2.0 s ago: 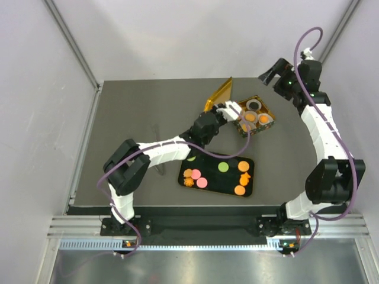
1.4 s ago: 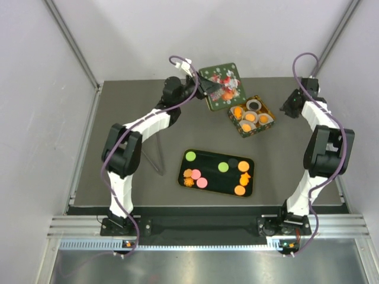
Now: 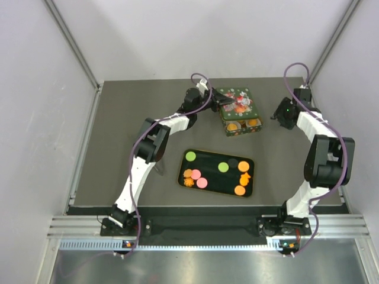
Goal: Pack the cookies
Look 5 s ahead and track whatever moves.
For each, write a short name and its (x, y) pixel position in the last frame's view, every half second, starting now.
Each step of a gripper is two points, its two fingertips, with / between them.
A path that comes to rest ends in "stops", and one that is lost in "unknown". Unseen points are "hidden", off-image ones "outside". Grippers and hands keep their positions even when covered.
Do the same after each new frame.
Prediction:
green decorated tin lid: (236, 104) (241, 106) (243, 110) (241, 112) (233, 113) (228, 113) (224, 114) (220, 115) (216, 116) (212, 117) (208, 119)
square cookie tin: (240, 117) (242, 117) (242, 117) (240, 117) (233, 118) (228, 118) (224, 119) (219, 120) (214, 121) (211, 123) (208, 125)
robot's left gripper: (234, 101)/(234, 100) (239, 103)/(239, 102) (240, 107)/(240, 106) (237, 110)/(238, 109) (229, 110)/(230, 107) (223, 111)/(224, 107) (219, 112)/(220, 109) (215, 112)/(217, 109) (210, 116)/(212, 112) (206, 119)/(208, 116) (202, 123)/(205, 119)
robot's right gripper: (272, 118)/(280, 124) (260, 105)/(273, 114) (252, 105)/(264, 115) (249, 109)/(260, 117) (246, 108)/(257, 115) (240, 110)/(252, 116) (233, 111)/(245, 116) (230, 112)/(242, 116) (220, 114)/(232, 117) stops

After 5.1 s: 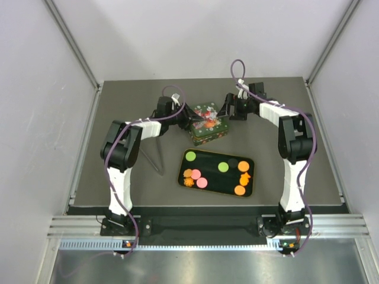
green decorated tin lid: (207, 120) (205, 120) (208, 120) (206, 120) (201, 121) (197, 123) (196, 123) stops
square cookie tin: (207, 125) (202, 127) (201, 127) (200, 127) (199, 127) (197, 127) (196, 128) stops
robot's left gripper: (200, 124)/(203, 119) (193, 125)/(199, 118) (189, 128)/(194, 121) (181, 130)/(185, 124) (174, 129)/(177, 125) (172, 125)/(173, 124) (174, 130)/(174, 130) (175, 133)/(175, 133) stops
robot's right gripper: (217, 116)/(229, 119) (210, 119)/(222, 120) (209, 120)/(221, 121) (208, 117)/(219, 118) (203, 117)/(215, 118) (197, 120)/(209, 120) (196, 121)/(209, 121) (195, 121)/(208, 121) stops

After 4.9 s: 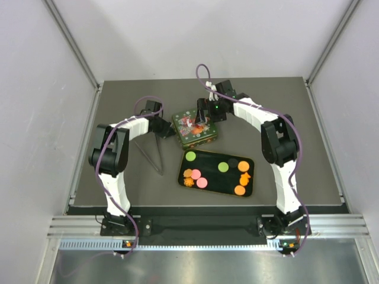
green decorated tin lid: (194, 125) (195, 127) (198, 126) (202, 125) (206, 123) (211, 122) (215, 122) stops
square cookie tin: (195, 130) (196, 130) (199, 130) (203, 129) (207, 127) (211, 126) (215, 125) stops
robot's left gripper: (175, 133)/(175, 133) (176, 134)/(176, 134) (179, 134)/(179, 134) (186, 135)/(186, 135) (189, 133)/(189, 133) (191, 126)/(191, 126) (194, 122)/(194, 122) (185, 128)/(185, 127) (186, 127)/(192, 119) (196, 137)/(203, 130) (199, 136)/(202, 133)
robot's right gripper: (195, 124)/(209, 122) (196, 125)/(211, 123) (198, 124)/(214, 123) (202, 122)/(218, 120) (204, 120)/(221, 118) (209, 119)/(226, 118) (215, 118)/(231, 121) stops

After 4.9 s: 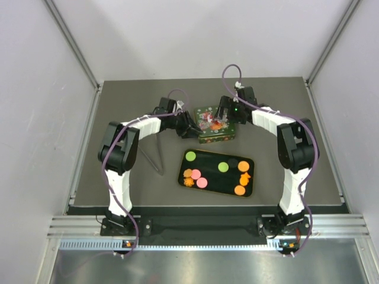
robot's left gripper: (199, 136)/(202, 133) (200, 136)/(204, 133) (202, 137)/(206, 134) (204, 136)/(207, 133) (201, 130)/(205, 127) (194, 124)/(197, 122) (187, 128)/(194, 124) (181, 127)/(189, 122) (190, 114)/(190, 114) (199, 126)/(199, 126) (199, 123)/(199, 123)
robot's right gripper: (215, 118)/(231, 121) (217, 118)/(233, 122) (219, 117)/(235, 121) (223, 118)/(237, 123) (223, 119)/(238, 124) (221, 120)/(235, 126) stops

